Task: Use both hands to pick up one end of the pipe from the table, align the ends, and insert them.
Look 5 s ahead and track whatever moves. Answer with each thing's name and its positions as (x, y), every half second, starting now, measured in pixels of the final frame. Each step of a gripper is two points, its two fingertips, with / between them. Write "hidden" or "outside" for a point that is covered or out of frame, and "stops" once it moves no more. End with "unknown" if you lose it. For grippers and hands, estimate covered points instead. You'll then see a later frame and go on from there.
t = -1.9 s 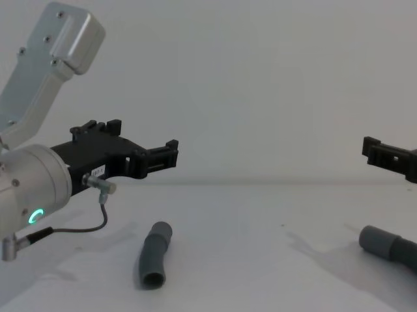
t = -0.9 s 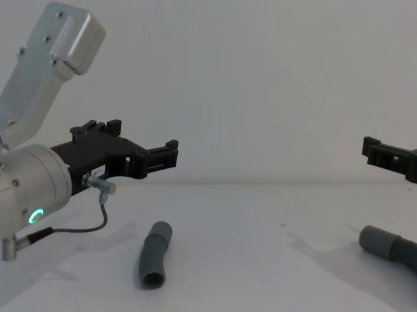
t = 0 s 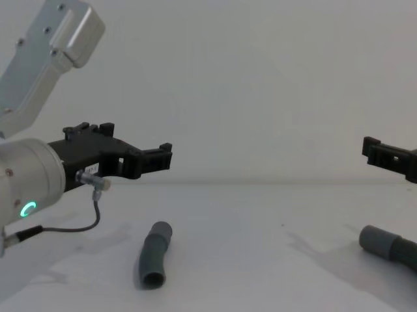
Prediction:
left gripper: (167, 155)/(108, 132) (160, 178)/(97, 161) (152, 201)/(85, 189) (159, 214)/(91, 204) (169, 224)/(102, 214) (178, 232)/(113, 223) (188, 237)/(122, 229) (192, 236)/(128, 231) (197, 235)/(133, 231) (194, 240)/(130, 235) (188, 243)/(131, 238)

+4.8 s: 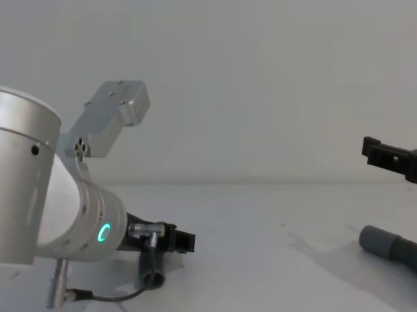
gray hose with white connector: (155, 252) (152, 252) (146, 252) stops
left gripper: (192, 243)/(128, 238) (179, 243)/(139, 239) (169, 243)/(149, 240) stops
right gripper: (366, 146)/(416, 138) (366, 146)/(416, 138) (366, 147)/(416, 139) (368, 153)/(416, 145) (373, 166)/(416, 159) (377, 187)/(416, 179) (380, 216)/(416, 208) (383, 234)/(416, 225) (381, 246)/(416, 237) (377, 252)/(416, 242) (374, 257)/(416, 247)

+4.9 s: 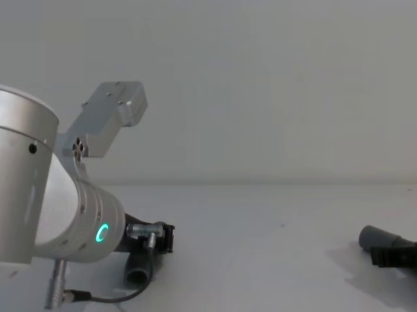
gray hose with white connector: (147, 252) (147, 252) (147, 250) (149, 243) (150, 237) (157, 215) (171, 168) (185, 128) (191, 123) (197, 126) (206, 133)
gray hose with open socket: (400, 253) (400, 253) (398, 251) (394, 248) (390, 244) (387, 224) (386, 179) (389, 140) (403, 142) (407, 152) (405, 159)
left gripper: (168, 243)/(149, 240) (168, 243)/(149, 240) (169, 241)/(150, 238) (171, 235)/(152, 232) (172, 229)/(153, 226) (178, 208)/(160, 204) (191, 164)/(173, 158) (203, 126)/(186, 119) (209, 123)/(195, 114) (214, 129)/(202, 116) (220, 138)/(209, 120)
right gripper: (374, 256)/(416, 246) (373, 261)/(416, 250) (373, 260)/(415, 250) (377, 252)/(410, 243) (380, 244)/(404, 237) (382, 222)/(402, 216) (382, 178)/(402, 172) (387, 143)/(406, 136) (406, 149)/(416, 140) (411, 159)/(416, 148) (409, 166)/(416, 153)

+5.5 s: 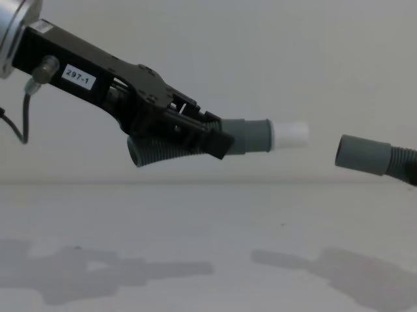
gray hose with white connector: (216, 140) (220, 140) (223, 140) (238, 144) (239, 144) (232, 149) (223, 159) (216, 165) (215, 167) (213, 170) (211, 171)
gray hose with open socket: (403, 166) (404, 171) (405, 176) (408, 180) (409, 181) (410, 178) (410, 174) (406, 173) (399, 178) (393, 182) (386, 189)
left gripper: (227, 148)/(216, 123) (230, 148)/(220, 124) (233, 149)/(225, 124) (247, 153)/(237, 127) (247, 153)/(238, 127) (240, 158)/(233, 131) (230, 168)/(225, 142) (224, 175)/(220, 149) (222, 177)/(218, 151) (221, 178)/(217, 153) (219, 180)/(215, 154)
right gripper: (407, 172)/(416, 158) (411, 178)/(416, 163) (414, 183)/(416, 168) (415, 188)/(416, 172) (416, 188)/(416, 173) (416, 185)/(416, 169) (416, 181)/(416, 165) (414, 180)/(416, 164) (407, 185)/(415, 169) (400, 189)/(413, 173) (394, 196)/(410, 180)

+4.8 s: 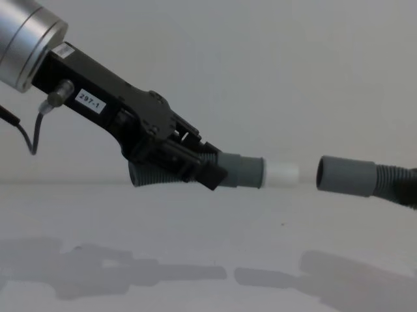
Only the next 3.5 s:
gray hose with white connector: (212, 171) (211, 171) (211, 174) (218, 171) (225, 168) (228, 170) (228, 169) (231, 169)
gray hose with open socket: (388, 185) (384, 196) (381, 195) (379, 191) (378, 186) (379, 176) (377, 167) (378, 165)
left gripper: (220, 179)/(216, 154) (219, 180)/(215, 155) (220, 182)/(216, 157) (226, 179)/(222, 154) (233, 176)/(228, 151) (236, 178)/(230, 153) (237, 176)/(232, 152) (240, 177)/(234, 151)
right gripper: (396, 192)/(412, 175) (392, 202)/(408, 185) (388, 200)/(405, 184) (385, 197)/(402, 180) (384, 193)/(401, 175) (384, 182)/(401, 165) (383, 173)/(400, 157) (382, 171)/(400, 156)

